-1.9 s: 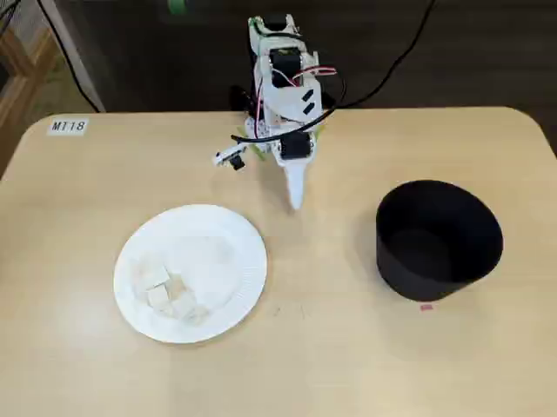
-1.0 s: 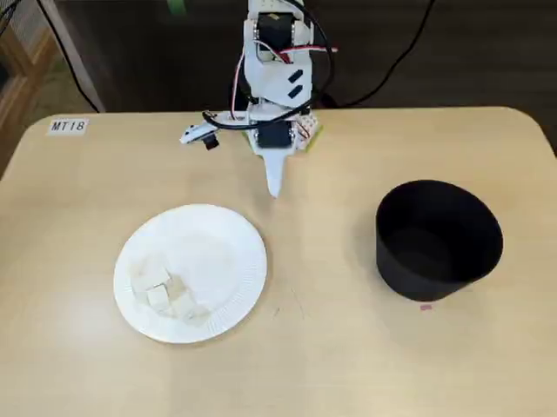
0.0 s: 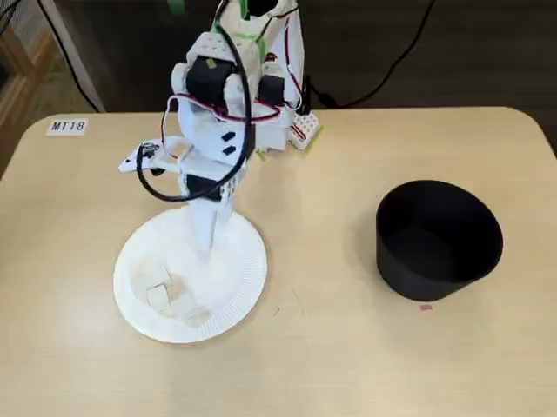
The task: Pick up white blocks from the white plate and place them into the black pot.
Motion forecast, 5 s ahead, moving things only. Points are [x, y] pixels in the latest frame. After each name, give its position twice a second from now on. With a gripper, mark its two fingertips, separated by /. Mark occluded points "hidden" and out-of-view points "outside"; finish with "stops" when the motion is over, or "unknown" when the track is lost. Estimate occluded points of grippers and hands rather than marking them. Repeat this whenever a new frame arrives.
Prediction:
white block: [183, 305] [183, 305] [183, 305] [183, 305] [183, 305] [183, 305] [183, 305] [173, 303] [177, 303] [178, 302] [174, 295]
white block: [156, 278] [156, 278] hidden hidden hidden hidden hidden hidden [140, 274] [140, 274] hidden
white robot gripper: [208, 253]/[204, 262] [205, 253]/[169, 286] [201, 272]/[169, 299] [197, 290]/[169, 312] [193, 309]/[170, 326] [195, 314]/[164, 344] [193, 306]/[164, 335] [185, 295]/[147, 318] [191, 298]/[164, 313] [191, 300]/[170, 315] [186, 296]/[164, 315]

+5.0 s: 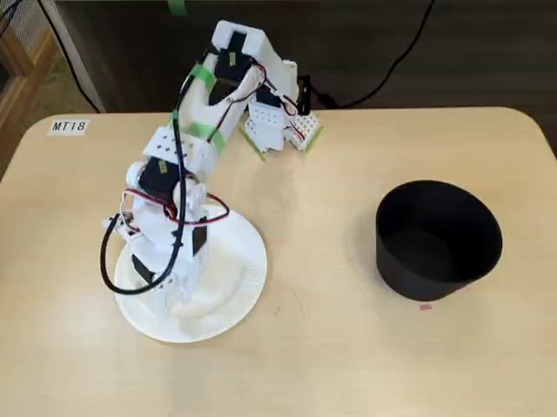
white block: [174, 295] [249, 256] [372, 232] [449, 231] [446, 255] stops
white block: [151, 295] [151, 295] [151, 295] [151, 295] [151, 295] [151, 295] [151, 295] [151, 295] [153, 296] [183, 277] [296, 223]
white robot gripper: [186, 296]/[164, 315] [255, 258]/[259, 273] [369, 230]/[390, 243] [433, 215]/[455, 224] [373, 221]/[377, 226] [193, 240]/[179, 251] [172, 261]/[132, 291] [168, 275]/[138, 303] [165, 288]/[143, 310] [191, 277]/[172, 291] [297, 226]/[293, 237]

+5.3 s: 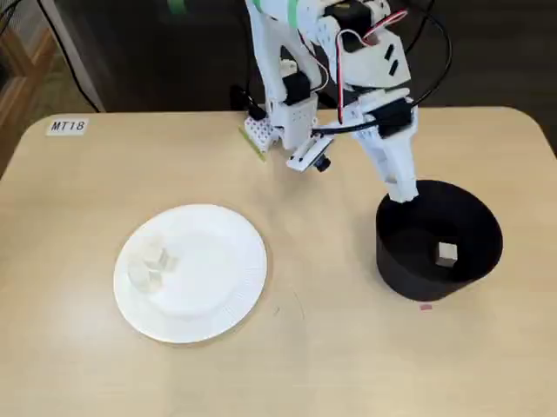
white block: [400, 190] [433, 211] [425, 252] [417, 275] stops
white robot gripper: [396, 193]/[409, 201] [426, 211]/[447, 219] [403, 214]/[416, 219] [281, 202]/[281, 206] [210, 214]/[206, 217] [195, 217]/[190, 219] [189, 221]/[176, 217] [184, 226]/[162, 215] [177, 227]/[166, 222] [178, 233]/[146, 226] [173, 248]/[144, 249]

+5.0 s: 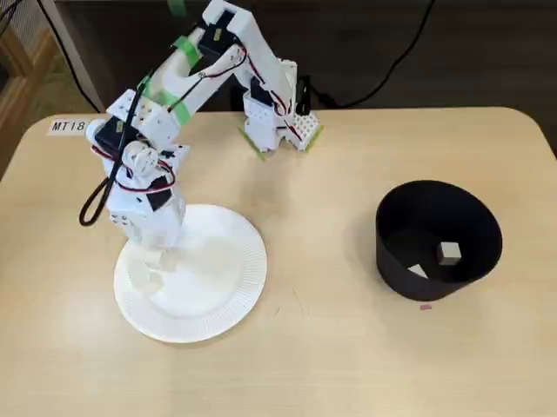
white block: [157, 256] [157, 256] [152, 260] [135, 229] [426, 199] [454, 214] [444, 244] [429, 266] stops
white robot gripper: [173, 248]/[144, 249] [171, 257]/[144, 258] [167, 262]/[139, 262] [149, 224]/[117, 241] [418, 201]/[436, 211] [441, 211]/[470, 222] [414, 217]/[437, 227] [335, 214]/[331, 221] [235, 216]/[208, 228] [181, 237]/[132, 259] [167, 264]/[119, 284]

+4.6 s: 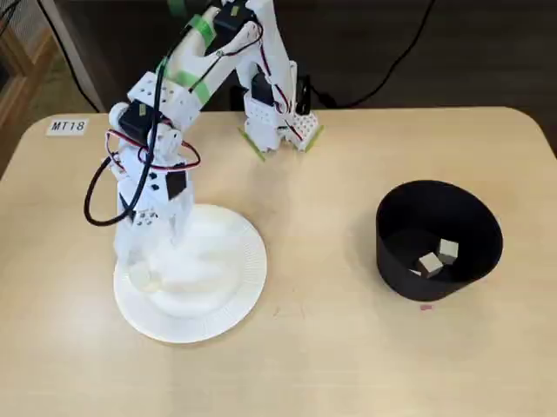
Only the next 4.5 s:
white block: [140, 274] [140, 274] [144, 275] [158, 270] [290, 236] [452, 198] [418, 225] [404, 235] stops
white robot gripper: [177, 244]/[123, 268] [164, 268]/[118, 288] [157, 275]/[131, 287] [171, 268]/[146, 281] [294, 228]/[292, 243] [450, 184]/[479, 199] [453, 203]/[479, 212] [422, 212]/[443, 217] [371, 213]/[383, 218] [319, 215]/[323, 218]

